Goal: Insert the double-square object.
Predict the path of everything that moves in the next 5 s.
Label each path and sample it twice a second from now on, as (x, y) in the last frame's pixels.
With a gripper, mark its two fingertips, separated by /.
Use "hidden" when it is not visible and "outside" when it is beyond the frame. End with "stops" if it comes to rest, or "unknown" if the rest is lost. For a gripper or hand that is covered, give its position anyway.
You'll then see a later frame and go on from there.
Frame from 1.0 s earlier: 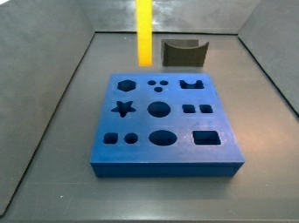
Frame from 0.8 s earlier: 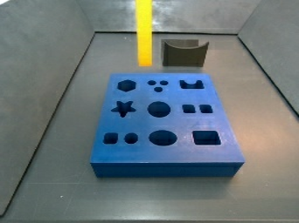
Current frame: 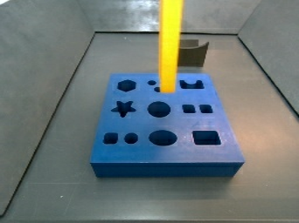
yellow double-square peg: (170, 28) (183, 33) (194, 38) (210, 40) (215, 41) (209, 41) (207, 40) (213, 41) (221, 42) (220, 49) (218, 56)
gripper: outside outside (212, 6)/(180, 8) (232, 6)/(200, 7) (237, 10)/(206, 10) (229, 13)/(201, 9) (226, 13)/(201, 8) (228, 11)/(209, 5) (233, 17)/(219, 10) (230, 27)/(221, 18) (225, 36)/(218, 26)

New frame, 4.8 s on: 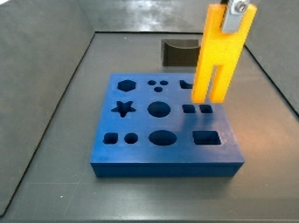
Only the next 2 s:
yellow double-square peg: (220, 54) (215, 60) (209, 67) (207, 70) (207, 72)
gripper: (228, 32)/(221, 22) (221, 41)/(214, 31) (215, 50)/(210, 39) (218, 51)/(212, 40) (214, 53)/(209, 42)

